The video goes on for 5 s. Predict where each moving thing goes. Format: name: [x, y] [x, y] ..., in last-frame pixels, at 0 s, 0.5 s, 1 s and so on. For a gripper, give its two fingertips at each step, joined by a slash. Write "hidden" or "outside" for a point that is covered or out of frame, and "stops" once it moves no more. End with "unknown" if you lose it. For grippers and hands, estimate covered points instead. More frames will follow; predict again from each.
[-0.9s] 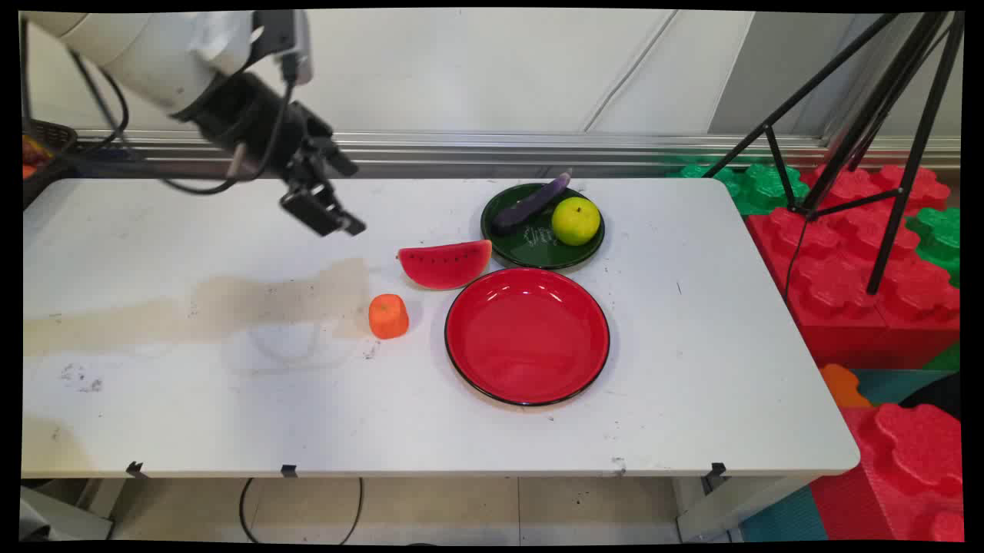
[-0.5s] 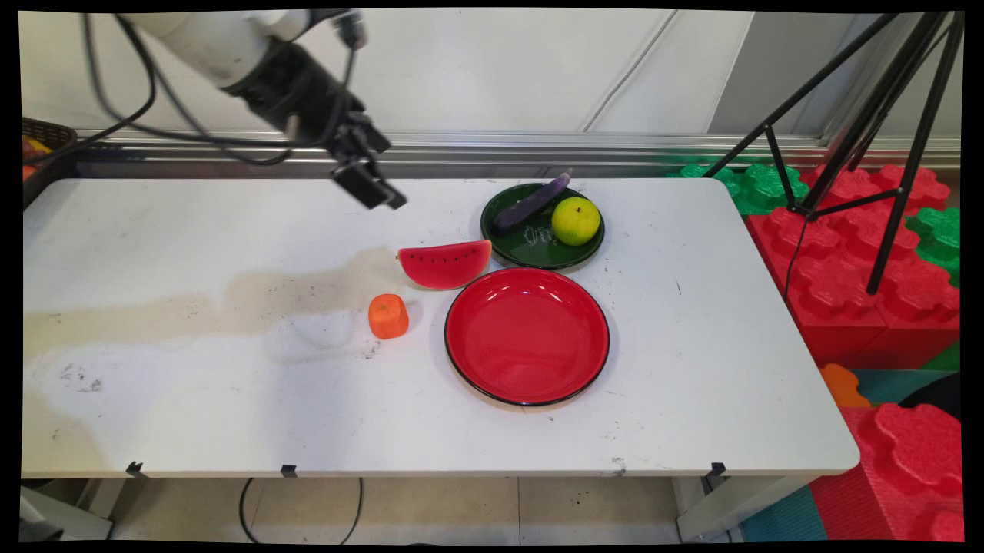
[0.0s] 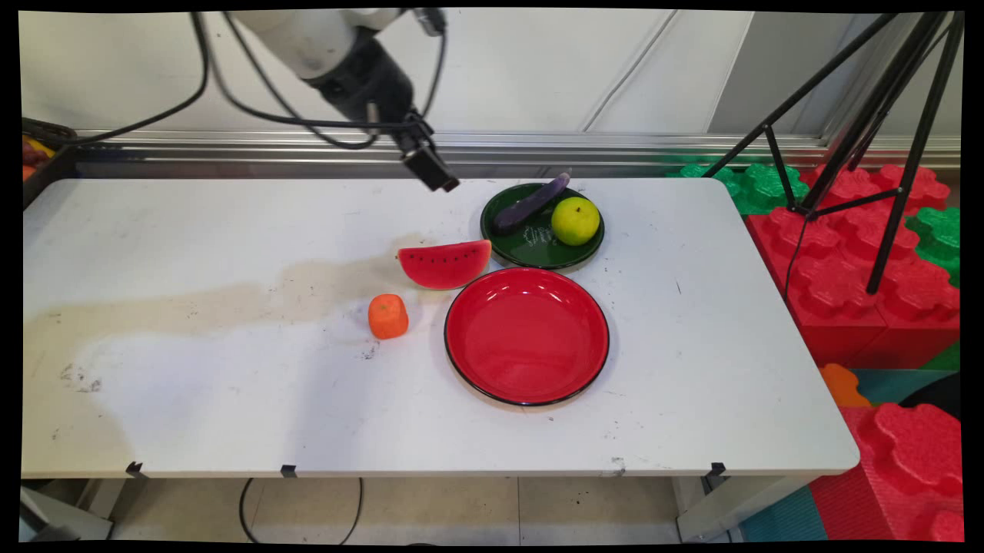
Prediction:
purple eggplant: [532, 204] [532, 204] [532, 204] [532, 204] [531, 204] [529, 204] [526, 196] [524, 179] [487, 163] [439, 162] [386, 179]
black two-finger gripper: [452, 184]/[429, 134] [482, 183]/[458, 135] [506, 189]/[484, 147] [525, 203]/[505, 165] [530, 210]/[515, 182] [532, 213]/[521, 196] [531, 207]/[519, 188] [528, 193]/[515, 173] [487, 181]/[474, 161] [433, 184]/[422, 163] [375, 201]/[367, 178]

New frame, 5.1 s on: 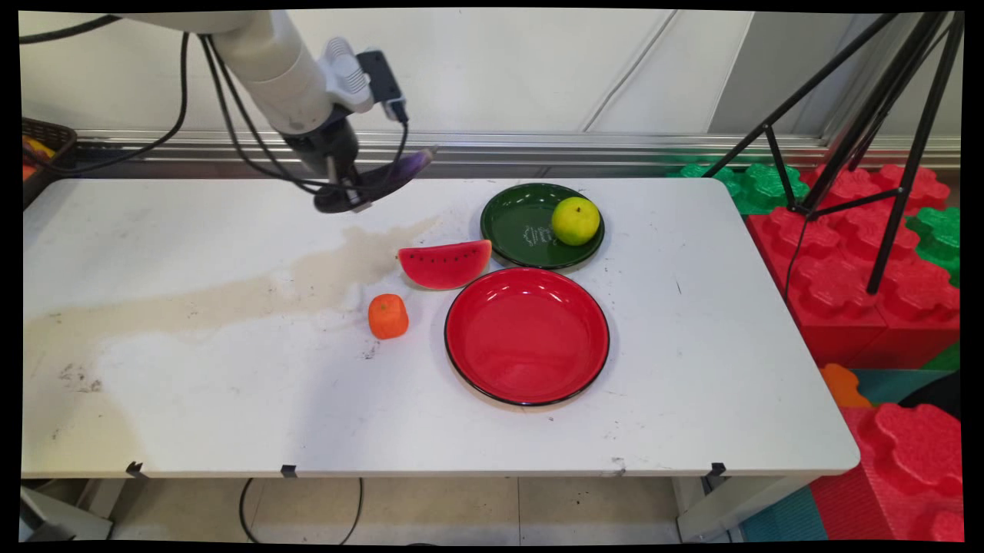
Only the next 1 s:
purple eggplant: [372, 184] [371, 198] [371, 212]
black two-finger gripper: [360, 206]/[352, 183] [358, 217]/[351, 194] [355, 229]/[351, 206]

